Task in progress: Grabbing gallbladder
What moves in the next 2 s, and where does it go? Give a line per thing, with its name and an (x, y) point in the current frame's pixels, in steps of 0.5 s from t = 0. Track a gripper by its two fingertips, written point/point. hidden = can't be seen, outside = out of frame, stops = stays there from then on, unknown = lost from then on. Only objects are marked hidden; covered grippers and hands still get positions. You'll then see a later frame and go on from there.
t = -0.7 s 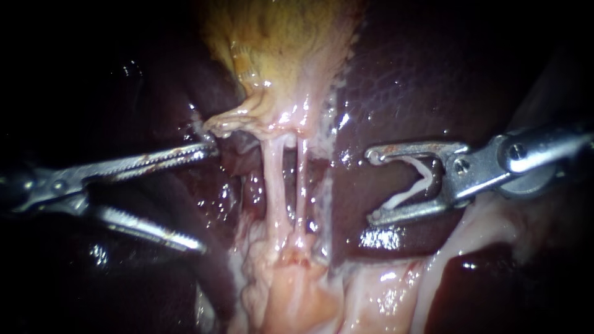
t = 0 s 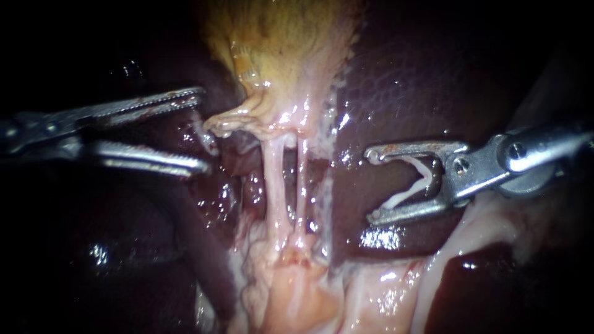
left gripper: (203, 95)/(209, 169) (249, 111)/(253, 130) (229, 103)/(231, 116) (210, 95)/(210, 105) (193, 93)/(193, 103)

